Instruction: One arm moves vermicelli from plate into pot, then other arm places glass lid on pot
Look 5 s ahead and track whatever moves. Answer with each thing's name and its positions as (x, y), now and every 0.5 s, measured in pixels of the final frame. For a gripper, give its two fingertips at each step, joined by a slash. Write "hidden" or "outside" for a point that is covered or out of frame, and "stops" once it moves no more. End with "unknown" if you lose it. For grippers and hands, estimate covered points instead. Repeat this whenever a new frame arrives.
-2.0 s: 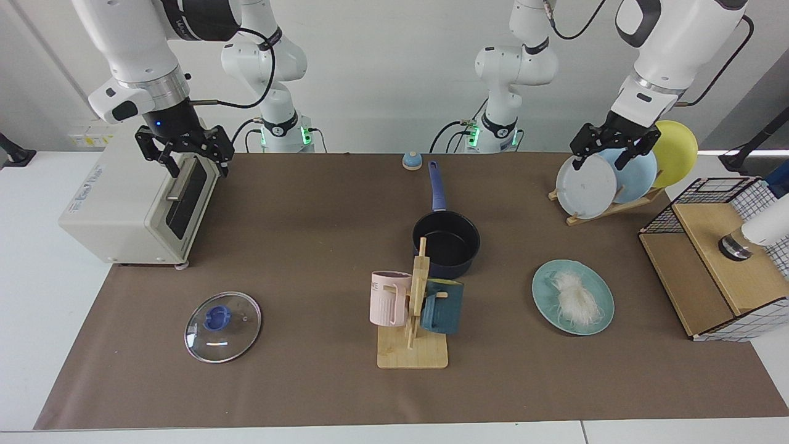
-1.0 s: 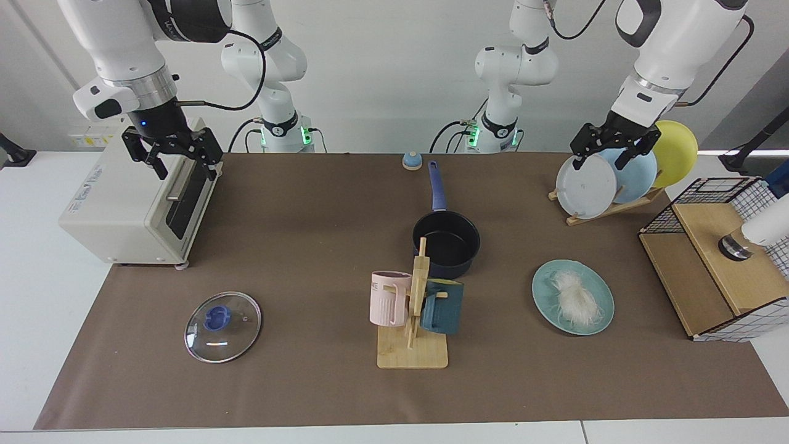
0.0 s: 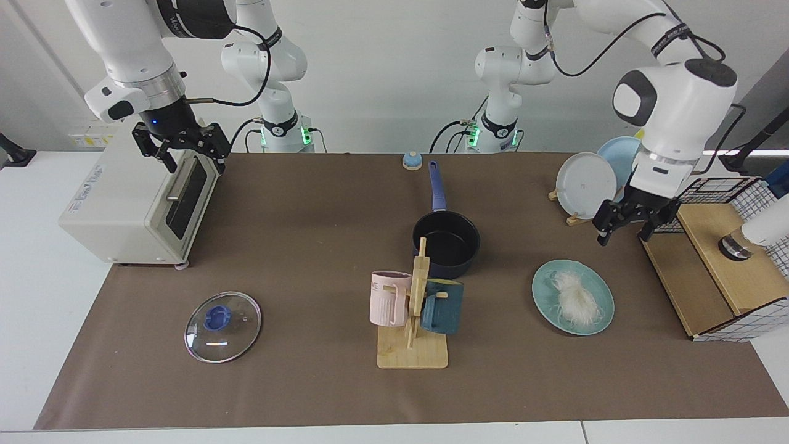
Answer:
white vermicelli bundle: (574, 300) (574, 300) (577, 302) (581, 303) (578, 281) (543, 241) (488, 241) (457, 245) (449, 249) stops
glass lid with blue knob: (223, 327) (223, 327) (223, 327) (223, 327) (223, 327) (223, 327) (223, 327) (222, 327) (216, 316) (225, 273) (317, 221)
robot's left gripper: (602, 244)/(641, 240) (574, 304)/(610, 300) (558, 307)/(592, 304) (559, 307)/(583, 304) (580, 284)/(595, 283) (513, 236)/(528, 234) (462, 235)/(476, 233) (446, 243)/(460, 242) (439, 246)/(452, 245) (438, 239)/(470, 235) (477, 228)/(511, 222)
robot's right gripper: (178, 171)/(222, 172) (176, 177)/(221, 177) (179, 269)/(222, 269) (187, 312)/(228, 313) (196, 328)/(235, 329) (203, 325)/(241, 325) (200, 322)/(239, 322) (207, 323)/(232, 323) (198, 318)/(224, 318) (201, 267)/(230, 266) (300, 209)/(327, 209)

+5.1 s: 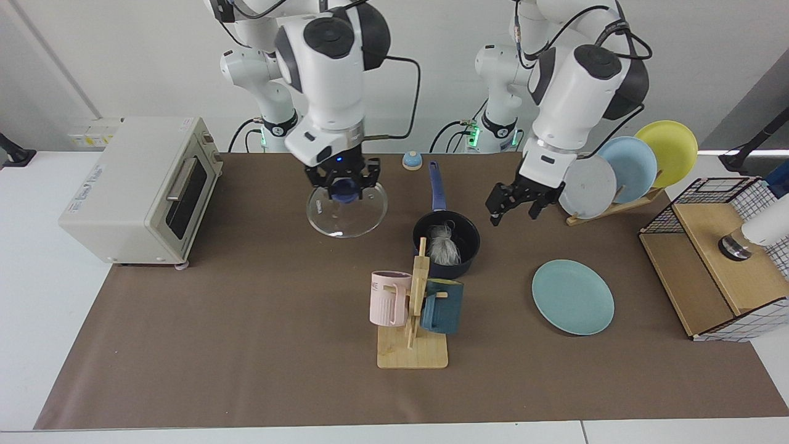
glass lid with blue knob: (346, 208) (413, 193) (440, 234) (446, 245) (446, 242) (448, 232) (448, 235) stops
robot's left gripper: (498, 223)/(533, 217) (553, 205)/(593, 204) (573, 205)/(613, 204) (573, 202)/(613, 201) (586, 194)/(627, 194) (591, 191)/(632, 190) stops
robot's right gripper: (338, 195)/(364, 196) (407, 186)/(431, 188) (430, 224)/(453, 225) (436, 237)/(459, 238) (436, 232)/(459, 233) (439, 224)/(461, 225) (438, 225)/(460, 226) stops

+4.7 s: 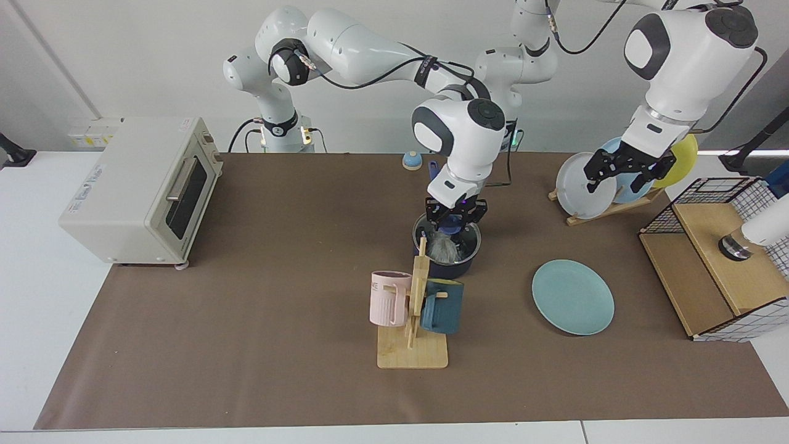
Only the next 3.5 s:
robot's right gripper: (438, 230)/(460, 231) (436, 230)/(461, 231) (433, 228)/(467, 230) (385, 208)/(424, 211) (281, 211)/(322, 214) (197, 220)/(241, 223) (181, 189)/(226, 190) (180, 189)/(224, 192)

